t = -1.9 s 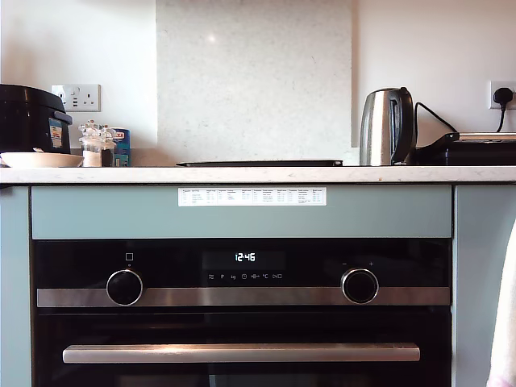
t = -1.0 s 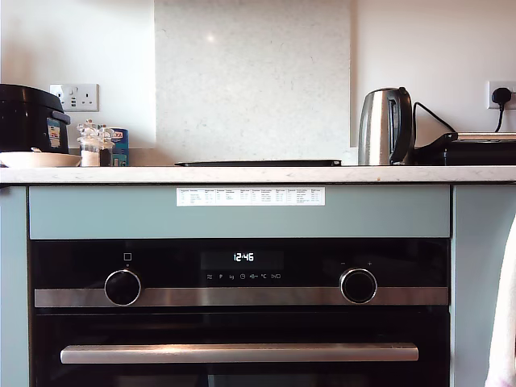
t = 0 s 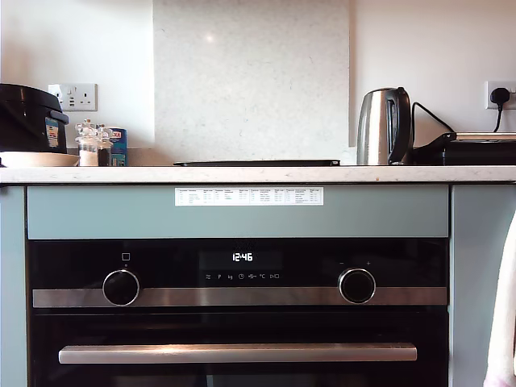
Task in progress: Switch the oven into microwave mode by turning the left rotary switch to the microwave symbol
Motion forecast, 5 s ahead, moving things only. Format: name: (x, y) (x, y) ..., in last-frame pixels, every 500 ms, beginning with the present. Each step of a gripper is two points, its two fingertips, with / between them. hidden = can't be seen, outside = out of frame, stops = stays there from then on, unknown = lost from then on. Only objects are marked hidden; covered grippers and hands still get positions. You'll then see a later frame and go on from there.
black robot gripper: (44, 145)/(10, 150) (76, 193)/(41, 202) (108, 241)/(71, 255) (130, 264)/(89, 285) (134, 266)/(91, 298) (128, 262)/(91, 307) (135, 263)/(105, 308) (137, 265)/(112, 307) (139, 267)/(116, 307) (137, 270)/(119, 305) (138, 272)/(119, 304)

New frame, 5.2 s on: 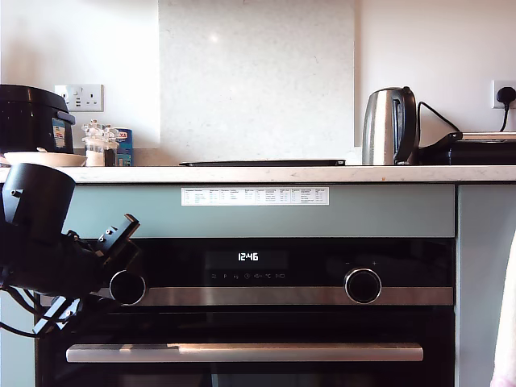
black robot gripper: (139, 273)/(119, 304) (141, 274)/(119, 302) (143, 275)/(118, 300) (145, 278)/(116, 299) (147, 282)/(114, 296) (148, 285)/(113, 294) (148, 288)/(111, 296) (144, 299)/(102, 304) (132, 292)/(93, 299) (131, 258)/(95, 265) (121, 212)/(104, 223)

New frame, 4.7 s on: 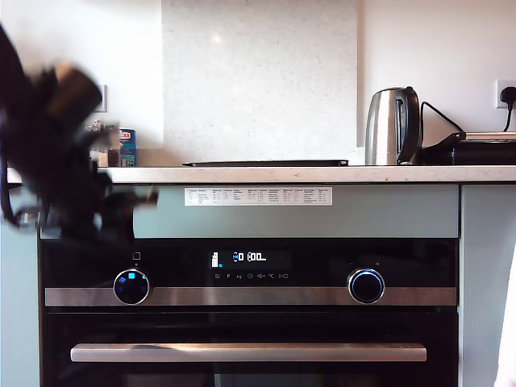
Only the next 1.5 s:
black robot gripper: (131, 247)/(97, 252) (114, 189)/(110, 203) (77, 153)/(70, 169) (31, 127)/(6, 140)

